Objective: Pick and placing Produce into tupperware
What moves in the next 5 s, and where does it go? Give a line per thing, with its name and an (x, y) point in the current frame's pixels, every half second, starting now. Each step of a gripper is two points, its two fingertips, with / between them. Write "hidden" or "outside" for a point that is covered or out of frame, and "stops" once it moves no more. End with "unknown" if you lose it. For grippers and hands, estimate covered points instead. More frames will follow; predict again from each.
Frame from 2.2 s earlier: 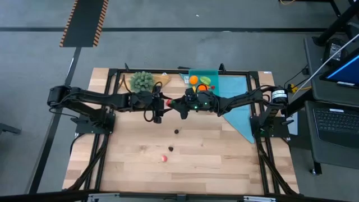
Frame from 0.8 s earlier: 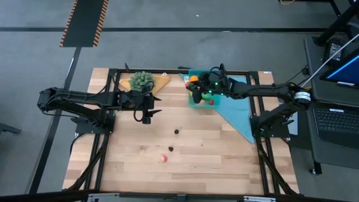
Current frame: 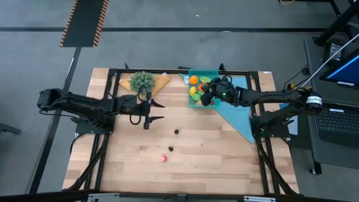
robot's right gripper: (202, 88)/(206, 84) (204, 91)/(208, 87) (206, 93)/(210, 89) (208, 90)/(213, 86) (208, 79)/(212, 76) (207, 76)/(212, 73) (208, 75)/(212, 72) (207, 77)/(212, 74) (207, 78)/(213, 73) (202, 75)/(208, 69) (203, 75)/(208, 67)

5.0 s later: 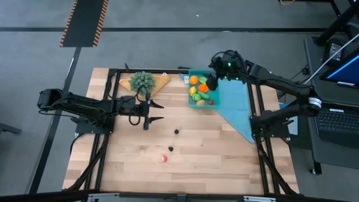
dark blackberry: (177, 131) (177, 131) (177, 131) (177, 131) (177, 131) (177, 131) (177, 131) (177, 131) (177, 131) (176, 130) (176, 122)
robot's left gripper: (164, 109)/(164, 117) (165, 112)/(164, 121) (165, 113)/(164, 122) (165, 113)/(164, 122) (163, 115)/(162, 124) (162, 119)/(161, 127) stops
robot's right gripper: (203, 75)/(208, 67) (197, 102)/(200, 93) (197, 116)/(198, 107) (197, 114)/(199, 105) (191, 126)/(191, 116) (183, 132)/(182, 123) (181, 136)/(179, 127) (180, 134)/(180, 129) (180, 132)/(179, 129) (180, 131)/(180, 130) (178, 123)/(178, 123)

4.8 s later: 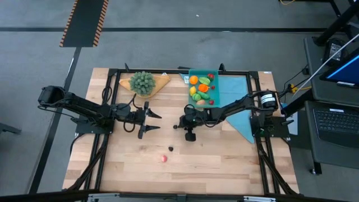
dark blackberry: (175, 127) (178, 115) (193, 108) (202, 102) (209, 93) (212, 87) (212, 85) (210, 82) (210, 81) (211, 85) (212, 87)
robot's right gripper: (178, 128)/(178, 128) (181, 116)/(181, 116) (195, 108)/(195, 108) (203, 105)/(203, 105) (210, 92)/(210, 92) (213, 89)/(213, 89) (211, 87)/(211, 87) (209, 82)/(209, 82) (213, 87)/(213, 87) (214, 87)/(214, 87) (213, 90)/(213, 90)

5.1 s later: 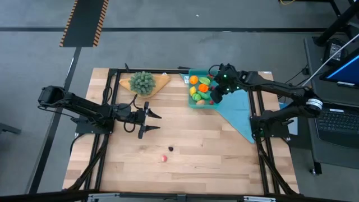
dark blackberry: (212, 88) hidden hidden hidden hidden hidden hidden hidden (205, 104) stops
robot's left gripper: (162, 119)/(160, 128) (162, 119)/(160, 127) (162, 119)/(160, 127) (162, 119)/(160, 127) (162, 118)/(161, 127) (161, 117)/(160, 126) (160, 120)/(158, 129) (156, 135)/(152, 143) (156, 139)/(153, 148) (160, 149)/(160, 158) (162, 152)/(163, 160)
robot's right gripper: (213, 92)/(213, 92) (210, 103)/(210, 103) (210, 107)/(210, 107) (206, 105)/(207, 103) (203, 102)/(204, 100) (190, 98)/(191, 95) (196, 109)/(196, 106) (199, 114)/(198, 111) (199, 114)/(198, 111) (199, 119)/(198, 115) (205, 126)/(204, 123)

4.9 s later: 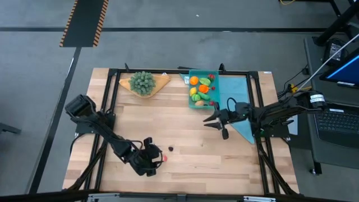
pink toy fruit: (164, 159) (164, 159) (164, 159) (164, 159) (164, 159) (164, 159) (164, 158) (166, 151) (169, 141) (172, 132) (180, 124)
robot's left gripper: (162, 152)/(163, 161) (163, 152)/(164, 160) (163, 151)/(164, 160) (163, 154)/(164, 162) (164, 153)/(166, 161) (165, 155)/(166, 161) (165, 156)/(166, 160) (169, 152)/(169, 155) (171, 138)/(171, 142) (173, 130)/(173, 135) (183, 123)/(182, 126)
robot's right gripper: (204, 125)/(203, 122) (205, 131)/(204, 127) (205, 134)/(204, 130) (205, 134)/(204, 130) (205, 134)/(204, 130) (205, 134)/(204, 130) (205, 134)/(204, 130) (205, 134)/(204, 130) (205, 134)/(204, 130) (205, 132)/(203, 129) (203, 127)/(202, 121)

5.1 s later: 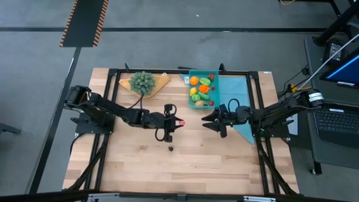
pink toy fruit: (182, 123) (185, 119) (185, 118) (185, 118) (185, 118) (185, 117) (186, 114) (186, 111) (191, 103) (197, 92) (202, 84)
robot's left gripper: (183, 121)/(183, 125) (186, 117)/(186, 121) (186, 117)/(186, 120) (186, 117)/(186, 120) (186, 117)/(186, 120) (186, 116)/(186, 121) (179, 115)/(179, 119) (172, 114)/(172, 117) (172, 115)/(172, 117) (172, 108)/(172, 109) (171, 107)/(171, 108)
robot's right gripper: (203, 125)/(202, 120) (188, 121)/(189, 115) (182, 122)/(182, 115) (182, 121)/(182, 116) (182, 120)/(182, 117) (182, 120)/(182, 117) (183, 119)/(182, 117) (185, 115)/(184, 113) (185, 106)/(185, 103) (192, 90)/(194, 88) (200, 84)/(203, 82)

